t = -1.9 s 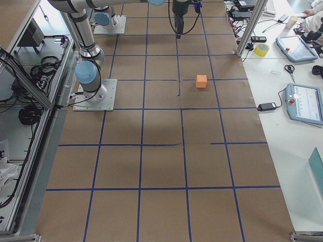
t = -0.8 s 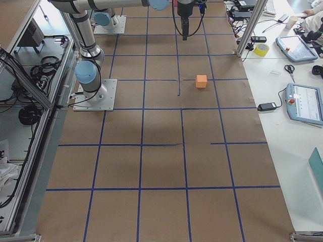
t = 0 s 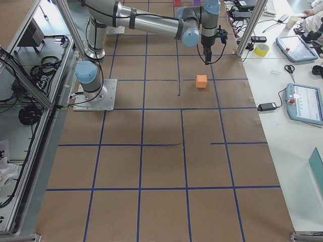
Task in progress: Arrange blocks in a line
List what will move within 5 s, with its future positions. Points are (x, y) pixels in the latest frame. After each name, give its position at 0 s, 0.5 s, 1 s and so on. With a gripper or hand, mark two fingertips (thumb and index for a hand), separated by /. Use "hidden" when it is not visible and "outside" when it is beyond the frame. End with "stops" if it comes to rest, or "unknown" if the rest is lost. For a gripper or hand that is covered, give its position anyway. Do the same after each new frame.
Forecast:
orange block: (201, 81) (201, 81) (201, 81) (201, 82) (202, 77) (201, 65) (196, 54) (192, 46) (193, 47) stops
human hand: (303, 14)/(302, 12) (303, 14)/(302, 12) (303, 14)/(302, 12) (303, 14)/(302, 12) (303, 14)/(301, 13) (303, 14)/(301, 13) (303, 14)/(301, 13) (302, 14)/(300, 13) (301, 15)/(299, 13) (300, 17)/(297, 13) (298, 16)/(295, 12)
robot's right gripper: (204, 52)/(206, 62) (206, 65)/(207, 75) (203, 71)/(205, 81) (200, 76)/(202, 85) (200, 80)/(201, 85) (202, 63)/(202, 69) (194, 46)/(193, 51) (191, 46)/(191, 51) (192, 46)/(192, 51) stops

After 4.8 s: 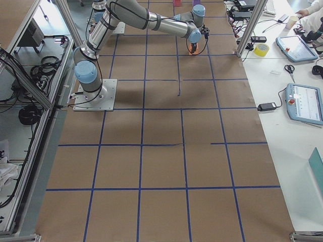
robot's left gripper: outside outside outside outside outside/(174, 2) (188, 7)/(188, 13) (198, 27)/(198, 34) (201, 36)/(202, 43) (197, 43)/(200, 50) (194, 46)/(196, 53) (194, 48)/(195, 52)
robot's right gripper: (192, 48)/(193, 53) (194, 44)/(194, 52) (200, 40)/(201, 49) (199, 44)/(201, 54) (193, 41)/(196, 52) (191, 39)/(193, 51) (189, 35)/(192, 47) (189, 35)/(191, 46) (188, 35)/(191, 47) (188, 35)/(191, 47) (187, 29)/(189, 40)

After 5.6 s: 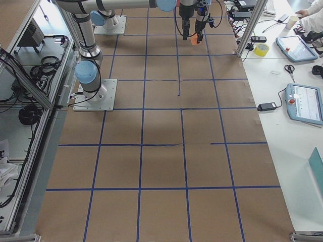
robot's left gripper: (199, 31)/(201, 35) (200, 12)/(202, 15) outside/(196, 3) outside/(190, 1) (188, 0)/(188, 3) stops

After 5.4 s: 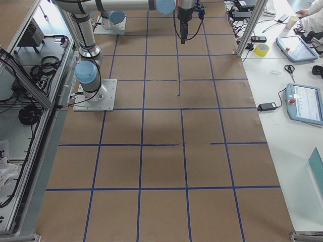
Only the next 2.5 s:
robot's left gripper: outside/(188, 5) outside outside outside outside outside

